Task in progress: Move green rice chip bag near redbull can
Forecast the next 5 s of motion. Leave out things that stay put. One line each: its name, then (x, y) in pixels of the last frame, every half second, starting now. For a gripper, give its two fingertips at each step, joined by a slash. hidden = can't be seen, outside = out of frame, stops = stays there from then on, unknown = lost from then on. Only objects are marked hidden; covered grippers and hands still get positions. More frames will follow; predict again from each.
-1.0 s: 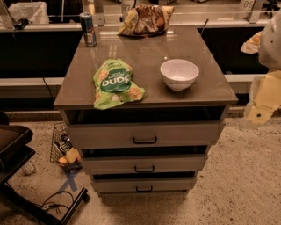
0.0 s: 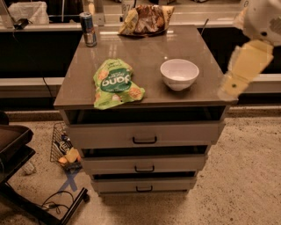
green rice chip bag: (116, 85) (116, 85) (116, 85) (116, 85) (116, 85) (116, 85) (116, 85) (116, 85) (116, 85) (113, 86) (110, 87)
robot gripper: (224, 98)/(223, 86) (188, 70)/(191, 61) (152, 42)/(160, 36) (145, 49)/(153, 43) (122, 66)/(130, 60) (111, 75)/(121, 67) (108, 80)/(118, 71) (108, 87)/(119, 77) (108, 99)/(119, 87) (107, 104)/(116, 90) (107, 104)/(112, 95)

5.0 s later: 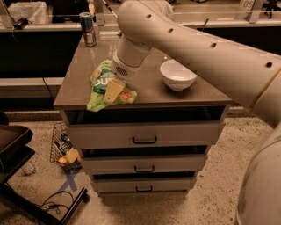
green rice chip bag: (110, 87) (110, 87) (110, 87) (107, 72) (105, 52) (106, 38) (118, 25) (129, 13) (133, 10) (131, 15) (132, 24)
robot gripper: (107, 104)/(112, 95) (107, 103)/(111, 97) (107, 103)/(110, 98) (106, 82)/(109, 77) (106, 60)/(109, 56) (107, 47)/(110, 43) (118, 32)/(121, 29) (128, 21)/(131, 17) (131, 19)/(134, 16) (130, 23)/(133, 20) (127, 28)/(134, 24)

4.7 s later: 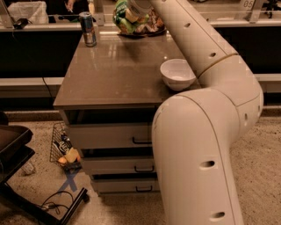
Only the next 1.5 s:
green rice chip bag: (130, 17) (134, 28) (137, 39) (139, 46)
robot gripper: (129, 25)/(133, 22) (125, 30)/(135, 25) (122, 35)/(137, 28) (119, 38)/(139, 30)

